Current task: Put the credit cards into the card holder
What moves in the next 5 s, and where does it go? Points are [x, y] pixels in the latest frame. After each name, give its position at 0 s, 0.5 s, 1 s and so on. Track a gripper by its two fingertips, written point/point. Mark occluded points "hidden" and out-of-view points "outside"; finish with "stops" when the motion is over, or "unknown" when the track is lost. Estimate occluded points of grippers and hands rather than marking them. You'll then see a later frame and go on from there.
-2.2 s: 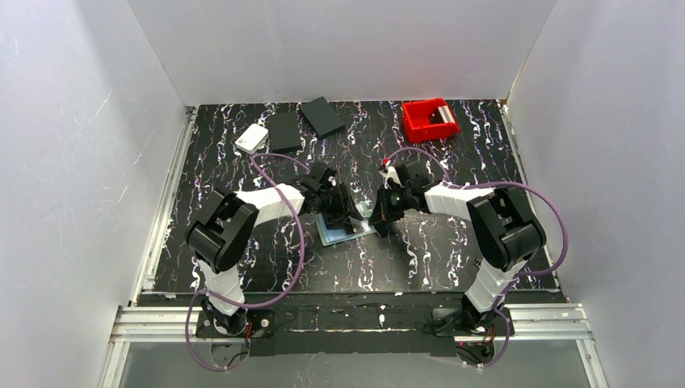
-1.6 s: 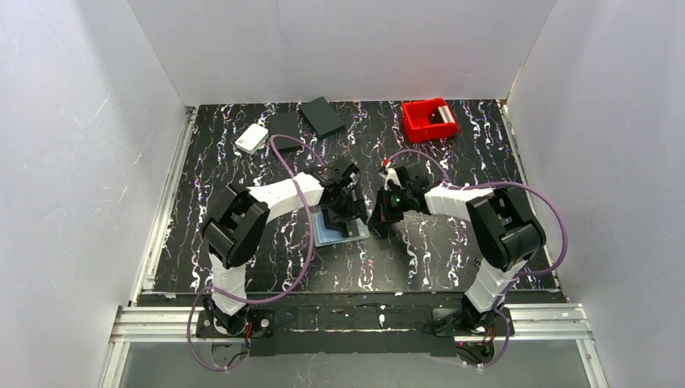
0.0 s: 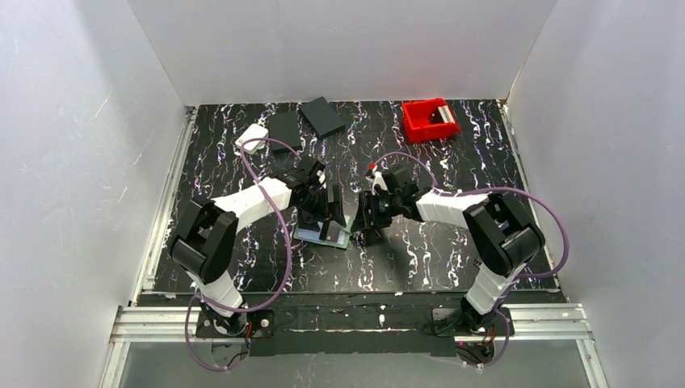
robot's left gripper: [320, 229]/[345, 225] [322, 230]/[347, 226] [329, 222]/[355, 220] [332, 223]/[358, 219] [327, 225]/[350, 221] [323, 227]/[348, 223] [325, 228]/[350, 224] [344, 227]/[365, 222] [317, 212]/[341, 205] [305, 219]/[331, 212] [310, 222]/[334, 216]
robot's right gripper: [351, 229]/[361, 229] [346, 231]/[357, 231] [348, 234]/[355, 234] [353, 230]/[359, 230] [352, 229]/[356, 229] [352, 229]/[355, 229] [352, 229]/[355, 229] [353, 229]/[354, 229] [358, 219]/[366, 219] [379, 138]/[400, 137] [414, 117]/[436, 115]

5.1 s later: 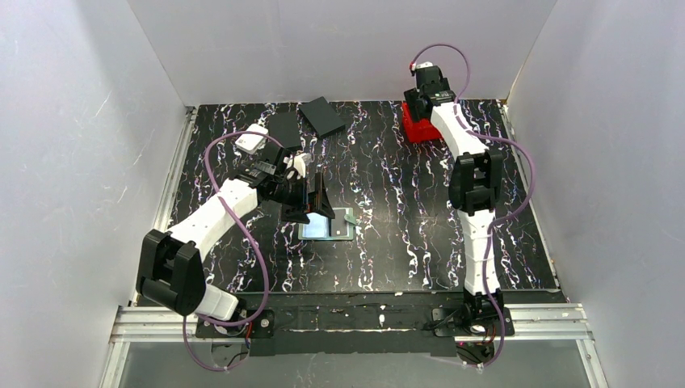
robot's right gripper: [423, 117]/[446, 109] [432, 120]/[456, 111] [437, 121]/[452, 115] [443, 115]/[446, 114] [445, 112]/[445, 112] [439, 110]/[451, 106] [436, 111]/[455, 104] [435, 116]/[455, 108] [436, 119]/[452, 112] [442, 114]/[449, 111] [443, 114]/[451, 111]

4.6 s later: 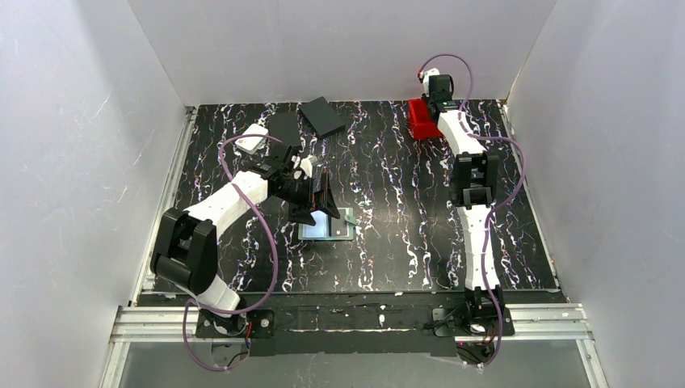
black credit card: hidden hidden hidden hidden hidden hidden hidden [365, 194] [338, 230] stops
red plastic bin: [436, 118] [437, 118] [440, 118] [444, 117] [448, 117] stops
robot's left gripper: [316, 224]/[340, 216] [316, 224]/[340, 216] [318, 223]/[341, 215] [318, 223]/[341, 215] [319, 222]/[342, 214] [320, 221]/[342, 213] [318, 222]/[341, 215] [298, 222]/[320, 212] [307, 224]/[318, 216] [311, 226]/[317, 222] [310, 232]/[313, 229]
robot's right gripper: [442, 114]/[449, 111] [443, 114]/[450, 111] [445, 115]/[457, 110] [448, 114]/[458, 109] [454, 110]/[458, 108] [458, 107]/[458, 107] [466, 89]/[466, 89] [398, 144]/[398, 144] [345, 217]/[345, 217] [337, 221]/[337, 221] [340, 216]/[340, 216]

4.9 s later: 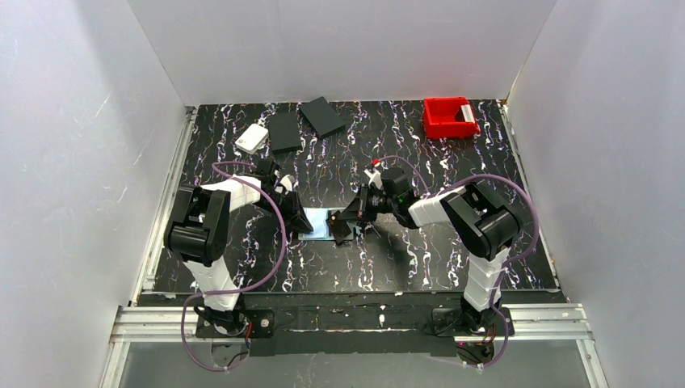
black credit card: [339, 228] [336, 226] [332, 224] [330, 222] [329, 223] [329, 223] [326, 222] [323, 221] [318, 220] stops
robot's right gripper: [339, 216]/[339, 216] [337, 216]/[337, 216] [334, 209]/[334, 209] [332, 210]/[332, 210] [331, 214]/[331, 214] [328, 213]/[328, 213] [325, 213]/[325, 213] [320, 212]/[320, 212] [315, 212]/[318, 213] [315, 215]/[322, 215] [321, 217]/[321, 217]

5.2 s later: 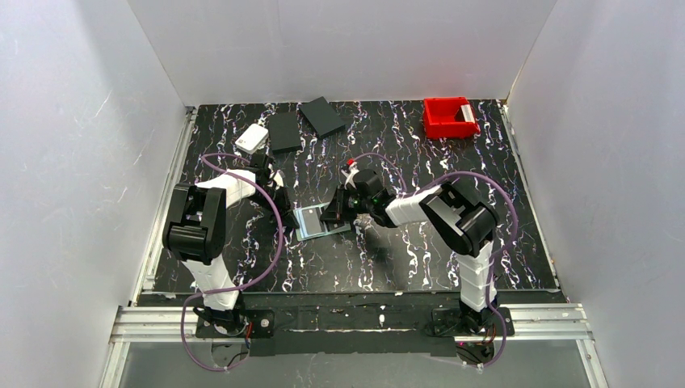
pale green card holder: [322, 220] [322, 220] [325, 222] [325, 223] [325, 222] [326, 220] [326, 218] [327, 212] [330, 215] [333, 217] [336, 217]
robot's left gripper: [298, 227]/[300, 226] [299, 227]/[300, 226] [299, 231]/[302, 230] [291, 230]/[304, 224] [287, 237]/[302, 229] [292, 238]/[307, 229] [297, 241]/[314, 224] [306, 226]/[321, 211] [331, 209]/[345, 197] [330, 214]/[345, 203] [334, 217]/[339, 213]
robot's right gripper: [321, 217]/[322, 217] [316, 218]/[317, 218] [325, 209]/[339, 204] [340, 208]/[358, 200] [332, 214]/[346, 206] [346, 207]/[346, 207] [349, 209]/[349, 209] [347, 207]/[347, 207] [341, 209]/[341, 209] [346, 213]/[346, 213] [356, 214]/[356, 214]

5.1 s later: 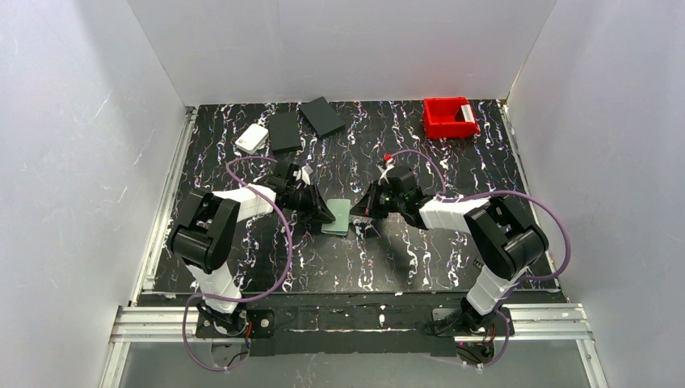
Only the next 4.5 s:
robot's right gripper: [352, 211]/[352, 211] [346, 212]/[348, 212] [346, 212]/[348, 213] [343, 211]/[343, 211] [340, 213]/[340, 213] [341, 213]/[341, 213] [339, 214]/[340, 214] [333, 214]/[337, 213] stops

